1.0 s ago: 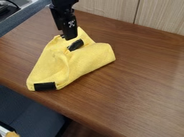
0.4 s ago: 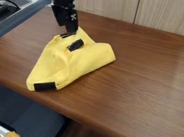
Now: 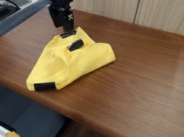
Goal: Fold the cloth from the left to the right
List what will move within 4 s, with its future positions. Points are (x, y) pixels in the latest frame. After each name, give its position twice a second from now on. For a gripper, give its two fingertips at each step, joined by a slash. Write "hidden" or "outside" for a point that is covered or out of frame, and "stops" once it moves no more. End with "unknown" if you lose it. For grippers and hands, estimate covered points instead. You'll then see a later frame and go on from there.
yellow cloth with black tape: (69, 59) (69, 59) (69, 58) (67, 54) (68, 53) (71, 62) (75, 71) (73, 69) (72, 67)
black robot gripper: (69, 31)/(60, 27) (65, 37)/(59, 33) (65, 38)/(62, 35) (61, 33)/(59, 30) (68, 31)/(66, 29) (79, 53)/(77, 50) (91, 74)/(89, 71) (92, 69)/(87, 62) (93, 65)/(85, 53)

